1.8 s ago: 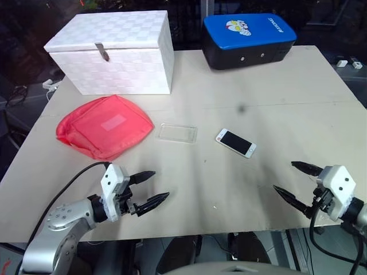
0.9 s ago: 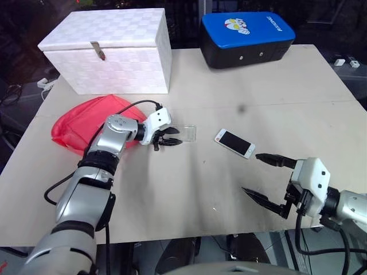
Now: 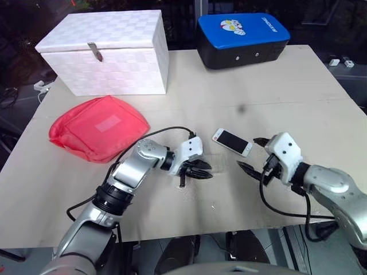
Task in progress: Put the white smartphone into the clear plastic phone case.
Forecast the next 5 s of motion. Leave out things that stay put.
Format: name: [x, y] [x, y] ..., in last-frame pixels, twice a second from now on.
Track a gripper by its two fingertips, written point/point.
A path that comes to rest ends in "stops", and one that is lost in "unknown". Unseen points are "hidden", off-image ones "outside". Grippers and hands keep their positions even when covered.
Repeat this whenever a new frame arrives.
white smartphone: [232, 143] [232, 143] [232, 143] [219, 146] [211, 158] [208, 163] [208, 162] stops
left gripper: [212, 168]/[213, 176] [177, 158]/[183, 178] [153, 163]/[158, 184] [153, 163]/[159, 184] [153, 166]/[160, 186] [154, 168]/[161, 188] [156, 169]/[163, 189] stops
right gripper: [253, 140]/[236, 161] [245, 136]/[232, 153] [240, 139]/[232, 154] [224, 136]/[221, 158] [217, 149]/[217, 171] [213, 149]/[216, 174] [217, 149]/[222, 174] [208, 150]/[212, 175] [203, 150]/[205, 170] [201, 151]/[201, 164] [200, 145]/[200, 151]

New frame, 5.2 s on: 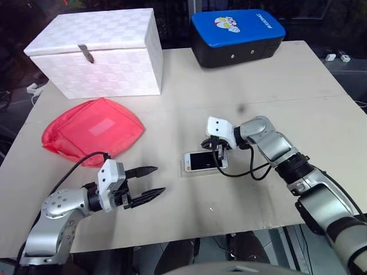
left gripper: [158, 168]/[166, 187] [160, 168]/[166, 183] [172, 169]/[173, 171] [170, 170]/[171, 171] [177, 164]/[177, 166] [180, 157]/[181, 159] [179, 159]/[179, 160] [177, 160]/[177, 162] [177, 160]/[177, 162] [176, 160]/[176, 162] [174, 165]/[174, 167]
right gripper: [201, 144]/[202, 147] [200, 147]/[200, 150] [193, 161]/[193, 163] [192, 163]/[193, 165] [193, 164]/[193, 166] [192, 161]/[192, 163] [193, 155]/[193, 157] [193, 148]/[194, 150] [190, 163]/[191, 165] [188, 168]/[189, 169] [199, 155]/[200, 157]

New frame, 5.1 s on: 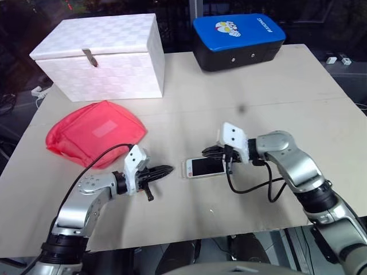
left gripper: [173, 167]/[174, 168] [182, 168]/[182, 169] [186, 166]/[186, 168] [184, 163]/[185, 165] [183, 159]/[183, 161] [198, 159]/[198, 161] [198, 159]/[198, 161] [198, 162]/[198, 164] [200, 162]/[200, 164] [201, 162]/[201, 164] [193, 162]/[193, 164]
right gripper: [202, 152]/[202, 154] [239, 157]/[239, 159] [230, 163]/[230, 165] [228, 160]/[228, 162] [230, 157]/[230, 159] [225, 152]/[226, 154] [219, 156]/[220, 158] [220, 159]/[221, 161] [223, 165]/[223, 167] [218, 167]/[219, 170] [223, 167]/[223, 169]

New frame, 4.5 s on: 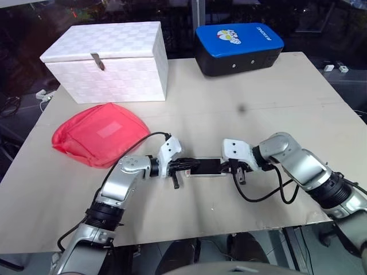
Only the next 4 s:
left gripper: [201, 162]/[201, 164] [193, 162]/[193, 164] [185, 162]/[185, 164] [182, 162]/[182, 164] [185, 161]/[185, 163] [194, 164]/[194, 167] stops
right gripper: [218, 167]/[219, 170] [223, 167]/[223, 169] [227, 167]/[228, 169] [228, 167]/[229, 169] [227, 164]/[228, 166] [221, 160]/[222, 162] [219, 164]/[220, 167] stops

